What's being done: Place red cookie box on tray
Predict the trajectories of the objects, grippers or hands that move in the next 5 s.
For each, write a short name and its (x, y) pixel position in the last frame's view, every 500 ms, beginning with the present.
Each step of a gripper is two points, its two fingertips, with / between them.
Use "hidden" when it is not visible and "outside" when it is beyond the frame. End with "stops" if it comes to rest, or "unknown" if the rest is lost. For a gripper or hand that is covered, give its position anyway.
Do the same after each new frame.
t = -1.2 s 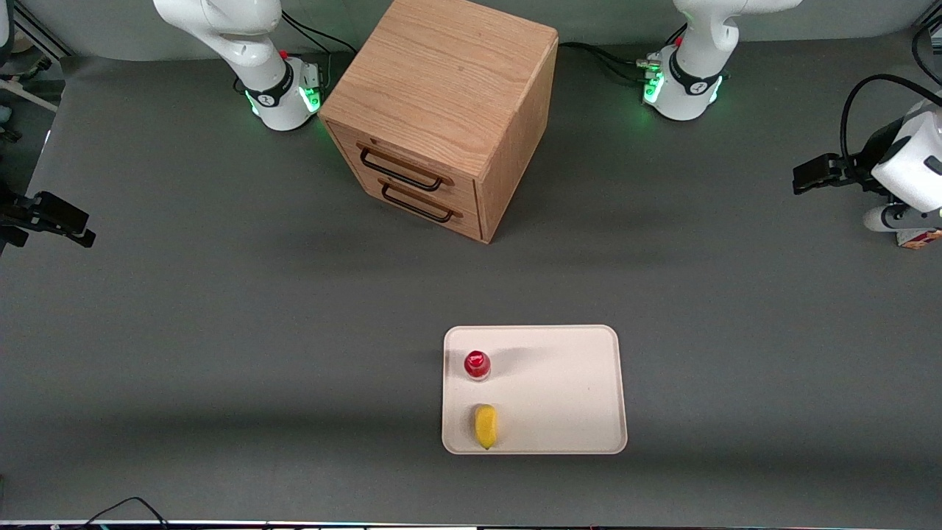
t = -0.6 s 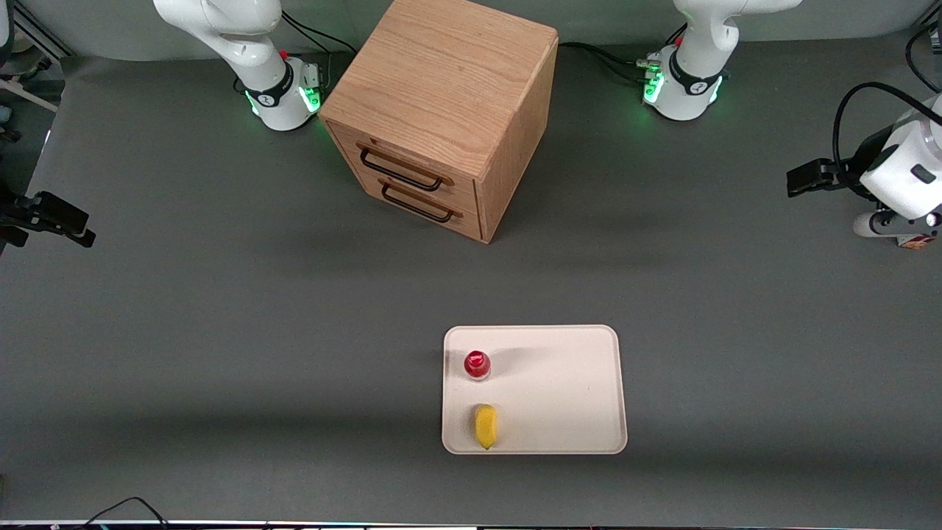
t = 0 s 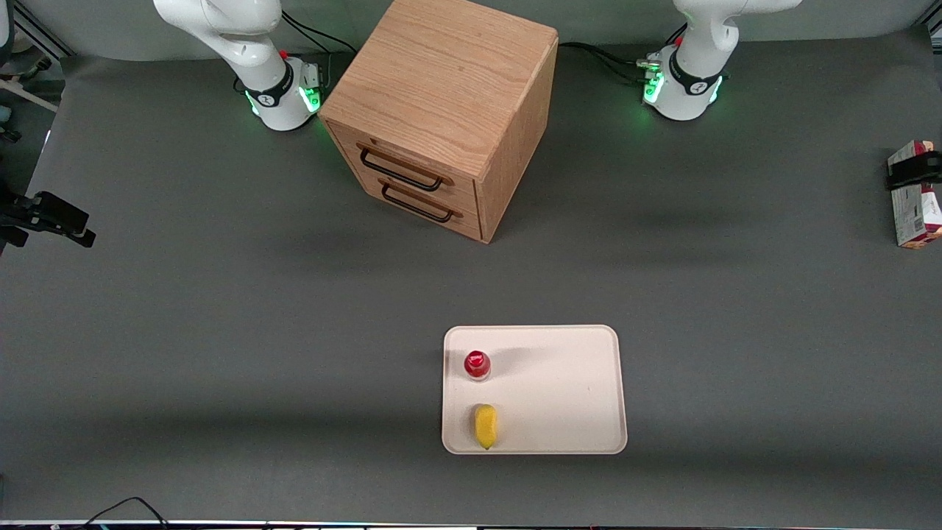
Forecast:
red and white cookie box: (917, 194) (917, 194) (917, 194) (917, 194) (917, 194) (918, 194) (929, 205) (940, 215) hidden hidden (804, 246)
gripper: (882, 185)/outside outside outside outside (908, 190)/outside (906, 201)/(926, 206) (929, 208)/(934, 210) outside outside outside (792, 256)/(799, 255)

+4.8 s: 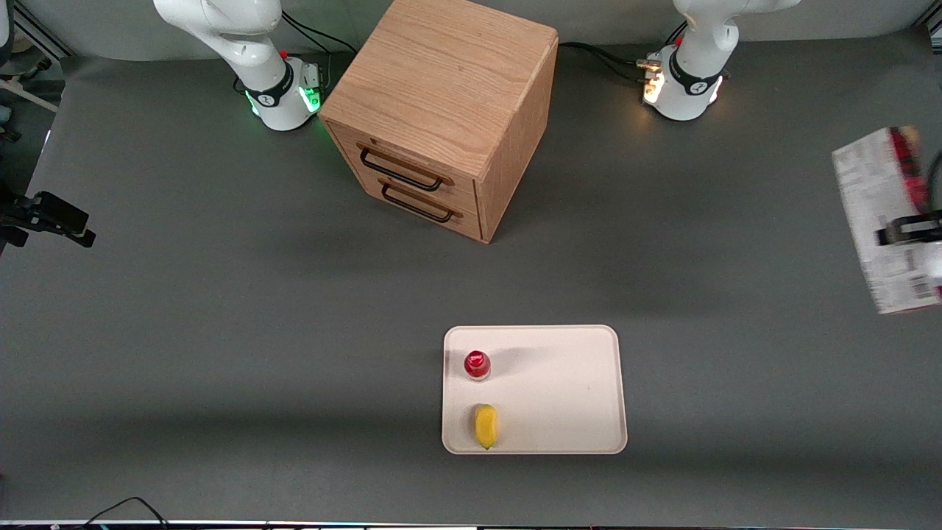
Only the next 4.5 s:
red and white cookie box: (892, 219) (715, 273) (673, 307) (632, 340) (595, 371) stops
gripper: (882, 239)/(889, 238) (714, 288)/(720, 286) (626, 332)/(631, 330) (593, 361)/(597, 360) (596, 383)/(600, 381) (594, 389)/(604, 386) (598, 391)/(639, 380) (686, 349)/(740, 343) (790, 279)/(852, 282) (800, 253)/(860, 256)

